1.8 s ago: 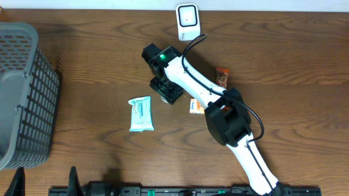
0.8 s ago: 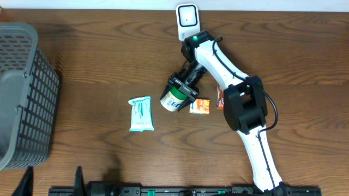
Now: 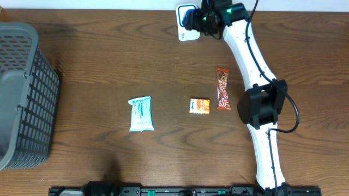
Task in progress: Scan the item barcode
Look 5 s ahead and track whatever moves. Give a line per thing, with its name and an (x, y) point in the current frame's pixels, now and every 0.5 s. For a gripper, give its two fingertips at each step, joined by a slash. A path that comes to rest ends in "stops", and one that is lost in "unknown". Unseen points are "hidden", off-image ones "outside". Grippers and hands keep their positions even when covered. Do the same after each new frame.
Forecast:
white jar with green lid: hidden hidden hidden hidden hidden hidden hidden (327, 78) (315, 87) hidden (312, 93)
robot's right gripper: (185, 19)/(200, 21) outside/(205, 0) (180, 10)/(196, 8) (182, 14)/(197, 13) (183, 17)/(198, 16) (218, 12)/(238, 11) (305, 48)/(325, 55) (318, 74)/(329, 88) (303, 88)/(310, 102) (301, 90)/(304, 104) (302, 81)/(303, 103)

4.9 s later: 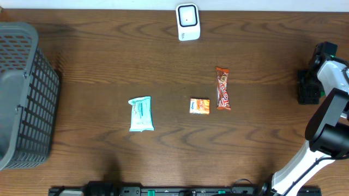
white jar with green lid: (312, 93) (312, 93) (311, 92) (310, 92) (311, 92) (320, 93) (331, 93) stops
robot's right gripper: (303, 82)/(304, 103) (296, 79)/(298, 100) (290, 70)/(298, 91) (289, 77)/(291, 80) (298, 86)/(300, 87) (309, 92)/(311, 93) (308, 87)/(321, 95) (242, 65)/(265, 72) (211, 89)/(233, 91) (221, 112)/(235, 114) (220, 107)/(239, 110)

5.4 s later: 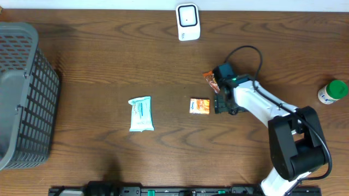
red candy bar: (219, 90) (222, 90) (206, 91) (181, 94) (168, 92) (166, 90) stops
small orange tissue pack: (200, 106) (200, 106) (188, 110) (180, 113) (180, 113) (180, 113) (180, 114) (179, 116) (179, 118) hidden (179, 113)
robot's right gripper: (222, 108)/(245, 105) (226, 99)/(236, 96) (216, 107)/(216, 107) (185, 104)/(191, 106) (192, 94)/(205, 98) (180, 102)/(199, 97) (178, 114)/(195, 96) (179, 121)/(195, 103) (177, 114)/(178, 114) (174, 135)/(174, 135) (166, 112)/(167, 111)

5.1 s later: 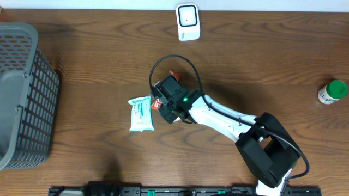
small orange tissue pack: (179, 113) (181, 113) (181, 113) (181, 114) (185, 114) (198, 110) (198, 105) hidden hidden hidden hidden
robot's right gripper: (164, 110)/(168, 107) (160, 107)/(184, 97) (169, 106)/(193, 113) (174, 108)/(193, 115) (181, 110)/(192, 114) (194, 111)/(206, 114) (190, 89)/(197, 91) (199, 10)/(207, 10) (186, 9)/(195, 8) (189, 17)/(198, 15) (275, 29)/(289, 27)

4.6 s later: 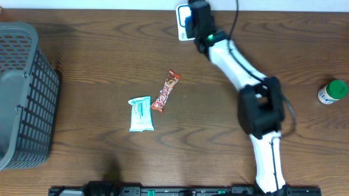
red candy bar: (166, 90) (166, 90) (166, 90) (166, 90) (166, 90) (166, 90) (166, 90) (166, 90) (173, 86) (172, 90) (162, 100)
robot's right gripper: (193, 19)/(204, 17) (294, 36)/(307, 36) (304, 73)/(321, 79) (290, 28)/(316, 39) (184, 72)/(209, 61) (161, 106)/(179, 88) (160, 117)/(175, 97) (159, 119)/(171, 99) (170, 103)/(170, 103) (162, 92)/(162, 92) (168, 112)/(168, 112)

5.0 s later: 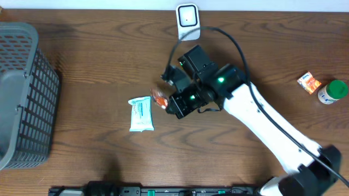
red candy bar: (162, 100) (181, 97) (186, 95) (186, 95) (185, 98) (184, 100) (186, 100) (187, 101) (187, 101) (187, 101) (197, 112)
robot's right gripper: (168, 112)/(168, 112) (188, 104)/(188, 104) (219, 95)/(224, 96) (196, 87)/(196, 87) (193, 97)/(193, 97) (194, 91)/(194, 91) (209, 110)/(209, 110) (185, 86)/(197, 85) (170, 103)/(193, 108) (169, 91)/(169, 91) (193, 121)/(193, 121)

